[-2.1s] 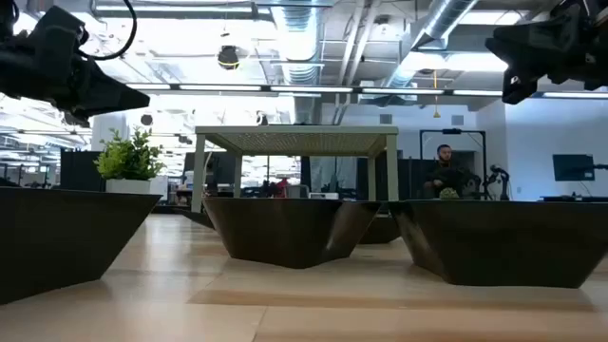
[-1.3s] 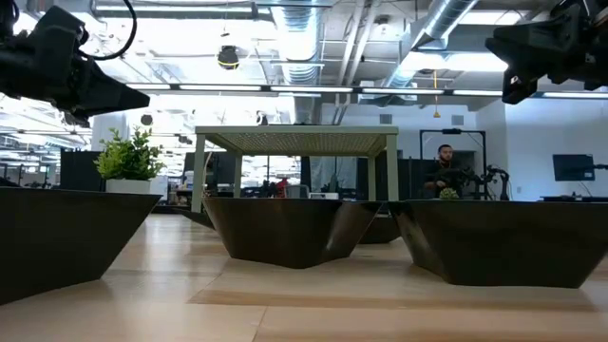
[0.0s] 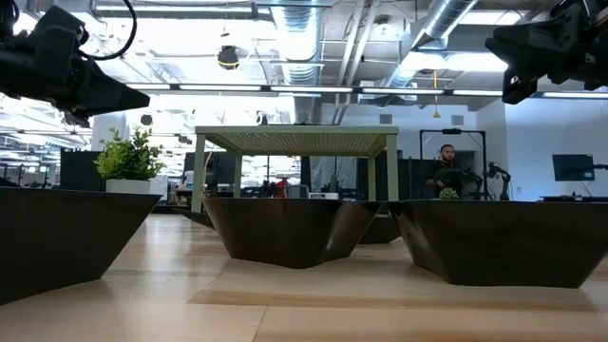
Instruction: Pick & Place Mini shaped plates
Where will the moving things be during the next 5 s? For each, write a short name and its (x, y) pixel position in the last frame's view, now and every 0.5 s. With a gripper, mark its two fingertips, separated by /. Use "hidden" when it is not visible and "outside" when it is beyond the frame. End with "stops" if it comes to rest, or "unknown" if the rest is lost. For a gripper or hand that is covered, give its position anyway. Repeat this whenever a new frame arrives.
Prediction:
black shallow mini plate: (209, 219) (209, 219) (209, 219) (209, 219) (209, 219) (209, 219) (209, 219) (209, 219) (207, 227) (253, 96) (257, 87)
robot's left gripper: (149, 102)/(149, 100) (149, 102)/(149, 101) (152, 74)/(152, 71) (148, 31)/(146, 26) (179, 36)/(177, 26) (245, 78)/(246, 67) (225, 204)/(228, 200) (219, 220)/(223, 217) (211, 227)/(211, 227) (254, 81)/(254, 81) (238, 109)/(238, 109)
robot's right gripper: (491, 39)/(484, 46) (491, 39)/(484, 46) (491, 39)/(484, 46) (491, 38)/(484, 45) (496, 12)/(490, 16) (498, 4)/(492, 9) (498, 5)/(492, 10) (498, 5)/(492, 10) (497, 8)/(491, 13) (496, 9)/(491, 14) outside

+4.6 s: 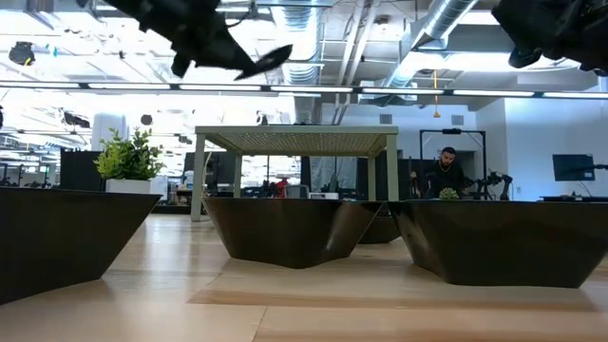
black shallow mini plate: (265, 63) (254, 93) (246, 118) (243, 121) (241, 123) stops
robot's left gripper: (253, 67)/(253, 67) (237, 114)/(237, 114) (235, 120)/(235, 120) (228, 131)/(228, 131) (227, 126)/(231, 124) (227, 28)/(225, 17) (45, 69)/(12, 41) outside outside outside (194, 43)/(194, 42)
robot's right gripper: (498, 4)/(492, 9) outside/(463, 2) (380, 56)/(380, 58) (372, 58)/(372, 60) stops

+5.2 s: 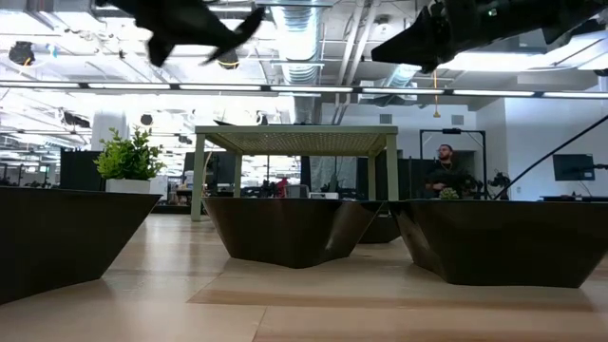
black shallow mini plate: (237, 35) (248, 71) (252, 96) (249, 104) (246, 113) (244, 105) (241, 85) (238, 65) hidden hidden hidden
robot's left gripper: (237, 43)/(237, 43) (252, 83)/(252, 83) (252, 79)/(252, 79) (239, 109)/(239, 108) (238, 122)/(238, 122) (244, 82)/(244, 82) (241, 102)/(241, 102) (241, 71)/(241, 71) (76, 147)/(75, 147) (16, 194)/(15, 194) (58, 193)/(53, 192)
robot's right gripper: (371, 55)/(371, 57) (370, 50)/(370, 52) (370, 51)/(370, 53) (369, 61)/(370, 63) (369, 62)/(370, 64) (369, 62)/(370, 64) (367, 59)/(368, 61) (285, 41)/(284, 42) (243, 70)/(242, 70) stops

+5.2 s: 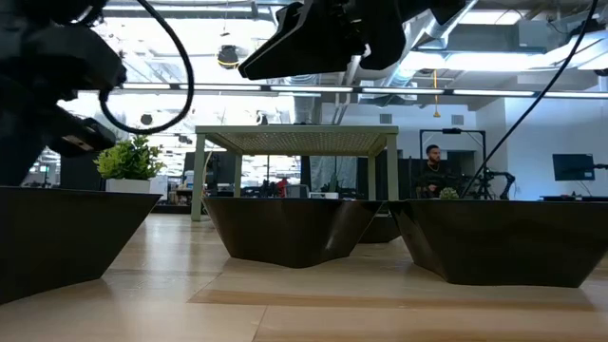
black teardrop mini plate: hidden hidden hidden hidden hidden hidden hidden hidden hidden (252, 59) (249, 112)
robot's left gripper: (4, 188)/outside (10, 193)/(4, 191) (99, 90)/(83, 70) (33, 112)/(25, 89) outside outside outside outside outside (263, 73)/(263, 73) (243, 116)/(243, 116)
robot's right gripper: (248, 72)/(242, 71) (249, 74)/(244, 73) (251, 82)/(246, 79) (358, 66)/(351, 63) (381, 40)/(376, 43) (376, 54)/(371, 56) (377, 52)/(371, 54) stops

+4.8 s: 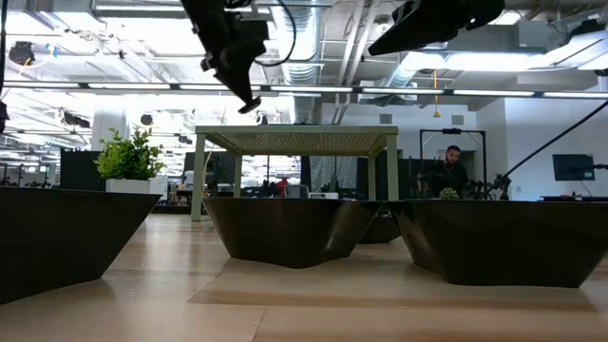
black teardrop mini plate: (250, 105) (248, 122) (242, 119) (239, 120) (241, 123) hidden hidden hidden hidden hidden hidden
robot's left gripper: (249, 105)/(249, 105) (246, 121)/(246, 121) (246, 120)/(246, 120) (248, 115)/(248, 115) (247, 118)/(252, 117) (262, 110)/(267, 109) (277, 62)/(278, 57) (244, 59)/(244, 55) (216, 28)/(216, 23) (210, 47)/(209, 43) (220, 35)/(219, 29)
robot's right gripper: (375, 49)/(370, 52) (375, 48)/(370, 53) (375, 49)/(371, 55) (375, 49)/(371, 54) (375, 49)/(371, 54) (375, 49)/(371, 54) (384, 48)/(379, 54) (438, 54)/(419, 64) (589, 211)/(551, 211) (598, 275)/(560, 266) (533, 261)/(530, 260)

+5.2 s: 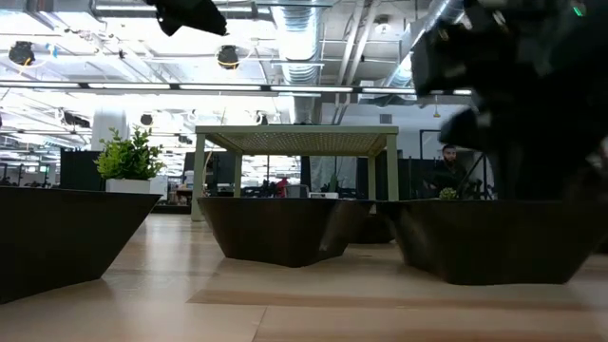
black teardrop mini plate: hidden (369, 159) (325, 143) (302, 125) (302, 127) (294, 127) (287, 130) (277, 106) (263, 62) (249, 19) (245, 82)
large black angular bowl: (498, 240) (482, 239) stops
robot's left gripper: (225, 32)/(225, 27) (270, 60)/(265, 55) (306, 102)/(296, 101) (307, 100)/(299, 99) (297, 105)/(288, 103) (283, 127)/(273, 127) (289, 119)/(284, 119) (288, 119)/(286, 119) (281, 105)/(279, 105) (247, 15)/(246, 16) (243, 82)/(242, 83)
robot's right gripper: (512, 229)/(511, 229) (366, 149)/(366, 149) (325, 132)/(326, 132) (305, 116)/(305, 116) (304, 115)/(304, 115) (300, 111)/(300, 111) (293, 108)/(293, 108) (293, 107)/(292, 108) (316, 48)/(313, 51) outside (394, 21)/(387, 29)

